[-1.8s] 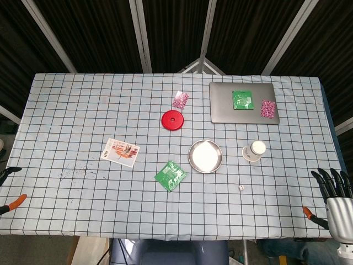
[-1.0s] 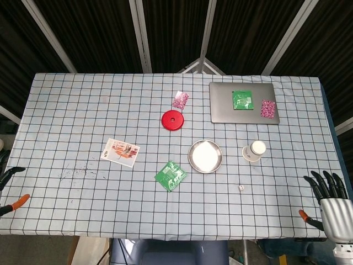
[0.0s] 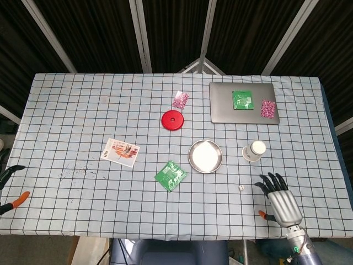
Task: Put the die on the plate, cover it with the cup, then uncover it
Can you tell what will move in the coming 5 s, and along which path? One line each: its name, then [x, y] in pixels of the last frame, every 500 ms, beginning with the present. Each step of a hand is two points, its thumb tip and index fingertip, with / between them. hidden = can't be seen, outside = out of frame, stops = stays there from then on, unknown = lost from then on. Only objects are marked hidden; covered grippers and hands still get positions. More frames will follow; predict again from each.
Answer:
small white die: [241, 188] [241, 188] [241, 188] [241, 188] [241, 188] [241, 188] [241, 189] [241, 188] [230, 184] [211, 170] [200, 159]
left robot hand: [29, 192]/[25, 167] [30, 192]/[26, 166] [31, 192]/[27, 166] [32, 192]/[30, 166] [33, 192]/[31, 167] [34, 192]/[32, 167] [35, 192]/[33, 167] stops
right robot hand: [259, 211]/[255, 184] [251, 202]/[247, 181] [245, 194]/[241, 178] [243, 191]/[239, 179] [241, 191]/[238, 182] [241, 191]/[239, 184] [242, 191]/[240, 186] [242, 191]/[240, 185] [231, 186]/[229, 181] [212, 173]/[210, 167] [200, 162]/[199, 156]

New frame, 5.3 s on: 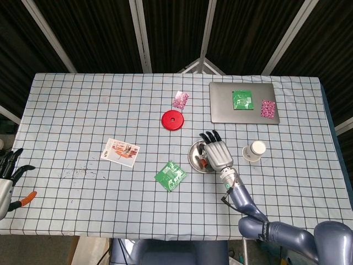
right robot hand: [202, 160]/[201, 154] [207, 161]/[206, 154] [209, 162]/[206, 150] [211, 161]/[206, 137] [231, 159]/[226, 132] [243, 162]/[238, 138] [251, 159]/[248, 140] [257, 158]/[254, 141] stops

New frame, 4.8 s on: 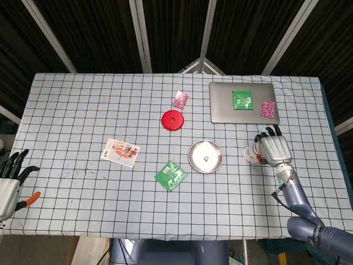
white paper cup: [255, 152] [256, 152] [258, 153] [258, 154] [246, 152] [221, 155] [207, 156] [205, 152] [204, 149] [213, 151] [207, 165]
round metal plate: [205, 156] [205, 156] [205, 156] [205, 156] [205, 156] [205, 156] [206, 156] [207, 155] [207, 155] [210, 154] [208, 163]
right robot hand: [258, 156]/[256, 141] [259, 156]/[258, 142] [261, 157]/[260, 142] [260, 158]/[259, 144] [250, 157]/[247, 142] [224, 159]/[219, 144] [209, 160]/[203, 146] [207, 157]/[202, 143] [206, 153]/[201, 140] [216, 156]/[211, 142] [208, 170]/[202, 157]

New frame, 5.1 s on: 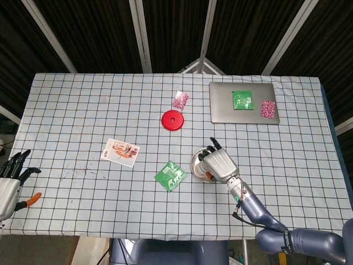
white paper cup: [206, 167] [197, 162] [207, 151] [216, 150] [214, 155] [208, 153] [216, 142] [250, 124] [260, 132] [262, 137] [259, 144]
round metal plate: [207, 165] [202, 166] [209, 156] [214, 153] [215, 154] stops
right robot hand: [207, 173]/[200, 160] [199, 168]/[193, 155] [209, 156]/[204, 142] [218, 155]/[213, 142] [214, 164]/[208, 151] [206, 160]/[201, 147] [215, 149]/[210, 135] [244, 130]/[245, 114] [255, 136]/[256, 122] [257, 140]/[259, 124] [253, 149]/[258, 125]

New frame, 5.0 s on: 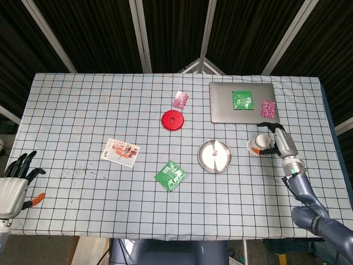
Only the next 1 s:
left robot hand: [45, 194]/[46, 173] [43, 192]/[44, 171] [39, 193]/[39, 168]
right robot hand: [253, 149]/[258, 125] [275, 147]/[285, 113] [311, 203]/[316, 170]

